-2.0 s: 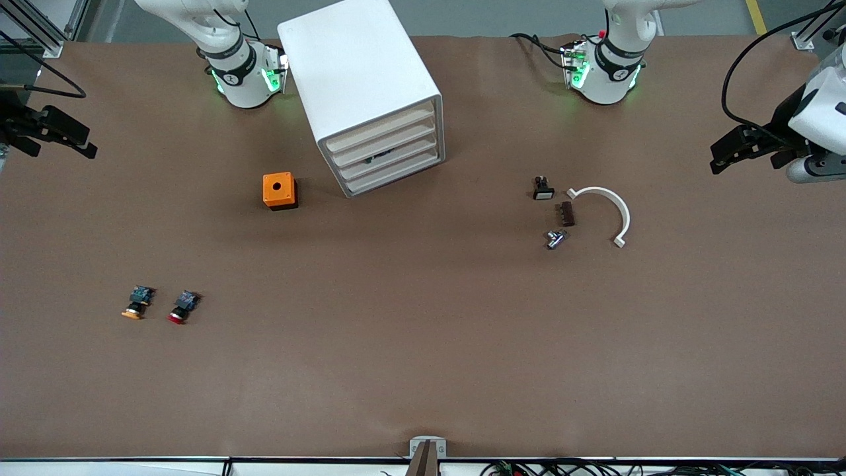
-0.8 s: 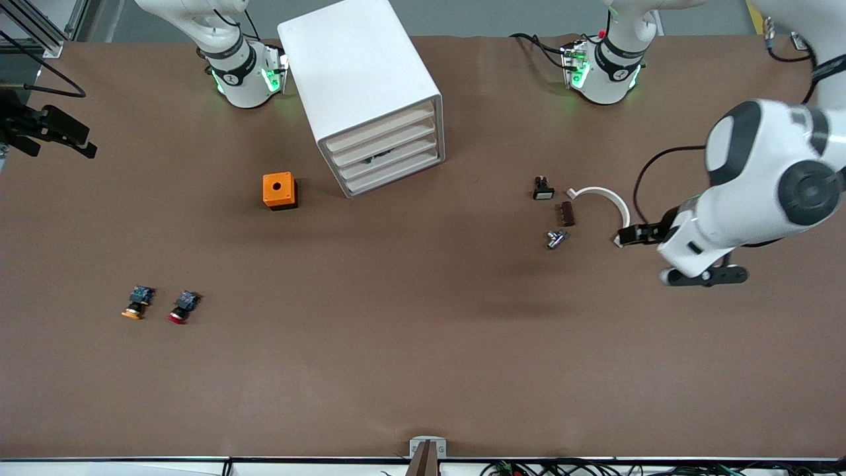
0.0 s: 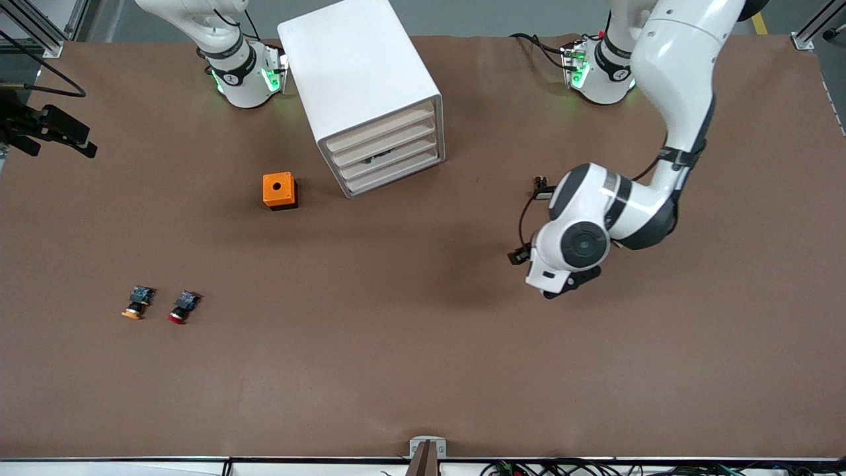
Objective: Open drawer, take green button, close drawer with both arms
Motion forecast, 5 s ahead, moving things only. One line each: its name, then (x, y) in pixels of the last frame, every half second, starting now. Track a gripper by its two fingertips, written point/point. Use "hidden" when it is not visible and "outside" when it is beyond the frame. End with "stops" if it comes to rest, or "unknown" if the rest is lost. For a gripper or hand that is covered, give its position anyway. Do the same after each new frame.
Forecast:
white drawer: (373, 131) (373, 131) (373, 131) (373, 131) (373, 132) (376, 137) (387, 163) (394, 180) stops
green push button: (378, 155) (378, 155) (378, 155) (378, 155) (379, 156) (381, 160) (392, 185) (397, 204) stops
robot's left gripper: (518, 252)/(551, 235) (463, 225)/(481, 195) (427, 198)/(430, 166) (413, 173)/(409, 152) (405, 156)/(403, 143) (404, 152)/(404, 148) (423, 194)/(423, 190) (426, 216)/(423, 205) (452, 262)/(443, 230) (504, 292)/(494, 256) (539, 309)/(530, 271)
robot's right gripper: (41, 152)/(93, 153) (38, 151)/(91, 153) (32, 150)/(86, 152) (53, 172)/(103, 174) (70, 209)/(116, 213) (91, 203)/(132, 220) (200, 191)/(234, 219) (319, 192)/(346, 222) (376, 189)/(400, 216) (386, 191)/(409, 217) (389, 191)/(411, 216)

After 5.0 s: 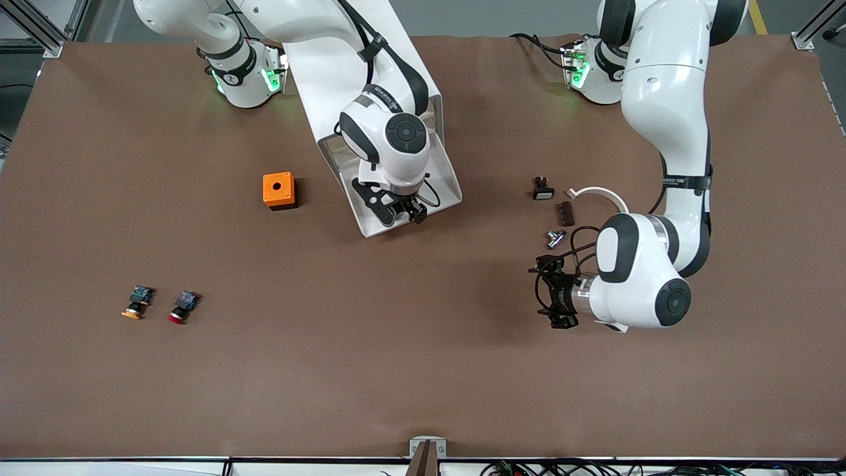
white drawer: (395, 182) (395, 182) (395, 182) (395, 182) (395, 182) (395, 182) (395, 182) (393, 177) (386, 161) (378, 142) (373, 131)
green push button: (398, 208) (398, 208) (389, 220) (319, 251) (254, 287) (224, 305) stops
robot's left gripper: (539, 309)/(530, 271) (571, 313)/(563, 271) (583, 299)/(585, 254) (592, 283)/(612, 243) (557, 288)/(589, 259) (493, 279)/(526, 258) (444, 259)/(476, 243) (411, 231)/(444, 219) (389, 202)/(421, 189) (374, 174)/(405, 161) (375, 175)/(405, 161)
robot's right gripper: (389, 191)/(411, 216) (397, 199)/(407, 211) (389, 210)/(401, 222) (309, 243)/(324, 253) (245, 286)/(261, 292) (217, 299)/(232, 303) (213, 306)/(228, 309) (200, 307)/(230, 314) (177, 298)/(213, 305) (135, 274)/(176, 281) (95, 258)/(141, 262)

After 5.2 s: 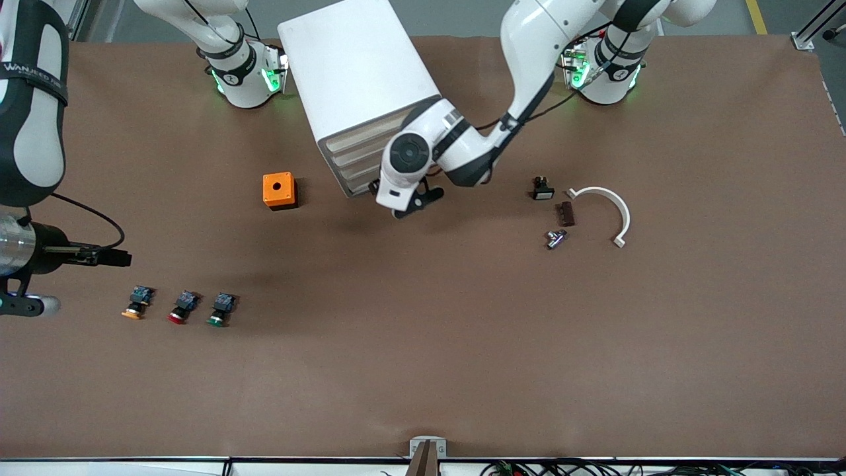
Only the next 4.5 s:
robot's left gripper: (381, 187)/(411, 171) (465, 259)/(495, 235) (568, 273)/(601, 246) (646, 251)/(688, 228) (683, 214)/(733, 200) (706, 153)/(762, 147) (700, 131)/(757, 126) (707, 134)/(764, 129) (709, 134)/(766, 129) (708, 143)/(765, 138)
robot's right gripper: (80, 255)/(127, 260) (54, 247)/(104, 253) (41, 206)/(92, 213) (45, 176)/(96, 180) (38, 165)/(90, 169) stops

